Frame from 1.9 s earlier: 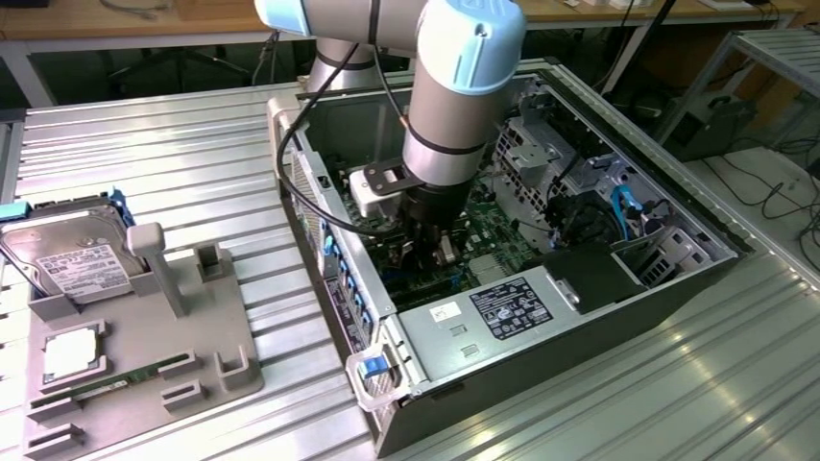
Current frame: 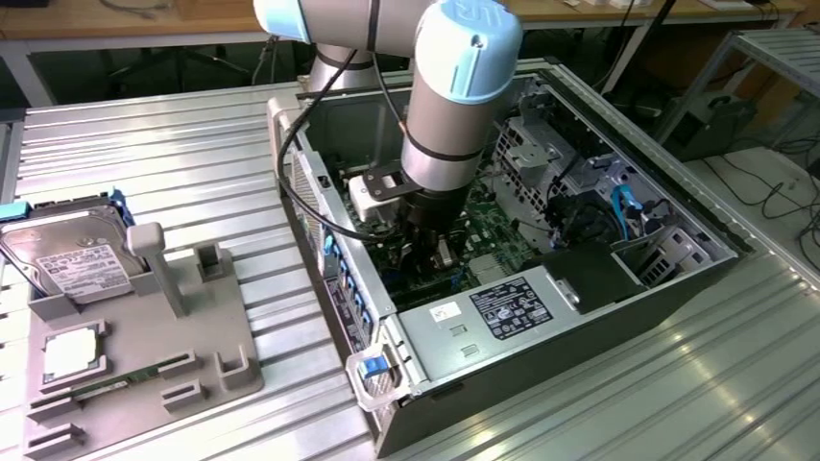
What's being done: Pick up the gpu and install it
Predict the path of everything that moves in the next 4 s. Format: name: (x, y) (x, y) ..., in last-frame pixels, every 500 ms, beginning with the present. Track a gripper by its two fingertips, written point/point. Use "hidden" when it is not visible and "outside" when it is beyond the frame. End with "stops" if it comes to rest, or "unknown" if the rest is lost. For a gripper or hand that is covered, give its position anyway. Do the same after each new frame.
gripper: (410, 260)/(416, 271) (412, 253)/(419, 269) (415, 245)/(423, 261) (418, 235)/(427, 251) (421, 224)/(430, 240) (423, 218)/(432, 233) (427, 224)/(428, 227) stops

